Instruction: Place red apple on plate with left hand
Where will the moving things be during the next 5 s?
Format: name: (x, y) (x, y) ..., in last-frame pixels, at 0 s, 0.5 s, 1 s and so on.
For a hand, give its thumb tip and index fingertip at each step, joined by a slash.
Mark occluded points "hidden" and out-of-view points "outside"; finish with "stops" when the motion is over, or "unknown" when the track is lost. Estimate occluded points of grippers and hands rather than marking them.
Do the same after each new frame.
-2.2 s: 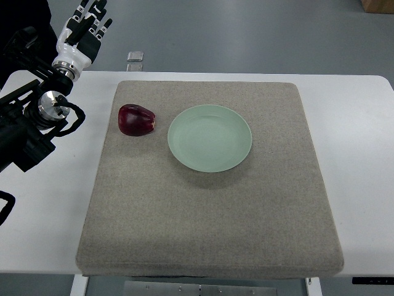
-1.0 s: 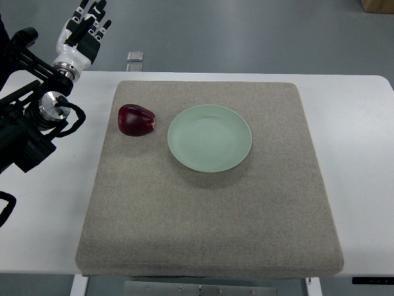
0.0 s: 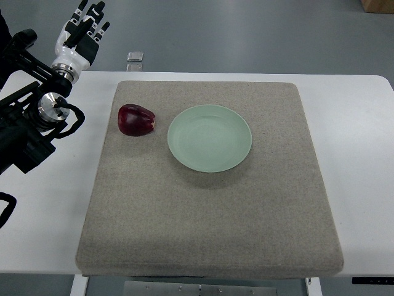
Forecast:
dark red apple: (136, 120) (136, 120) (136, 120) (136, 120) (136, 120) (136, 120) (136, 120) (136, 120) (134, 123) (133, 115) (163, 104)
black and white robot hand: (102, 4)/(86, 1) (117, 23)/(106, 5) (133, 42)/(127, 10) (143, 69)/(146, 26) (143, 105)/(161, 60) (139, 126)/(164, 84) (133, 128)/(159, 88) (127, 134)/(153, 97) (127, 139)/(148, 108) (128, 132)/(147, 104) (157, 123)/(178, 94)

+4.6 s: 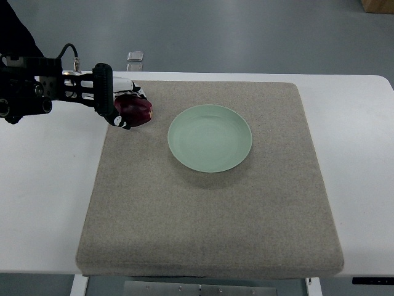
dark red apple: (133, 110) (169, 103) (216, 126) (210, 133) stops
black and white robot hand: (129, 128)/(147, 100) (164, 122)/(184, 93) (207, 145)/(231, 118) (201, 151)/(226, 125) (199, 152)/(226, 124) (202, 133)/(233, 97) (187, 63)/(204, 30) (159, 10)/(153, 0) (135, 0)/(118, 0) (113, 3)/(93, 0) (106, 11)/(87, 8)

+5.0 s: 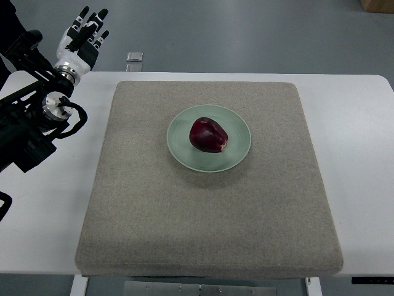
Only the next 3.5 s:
black and white robot hand: (105, 11)/(87, 8) (111, 14)/(92, 10) (113, 13)/(94, 10) (115, 13)/(96, 9) (115, 13)/(97, 10) stops

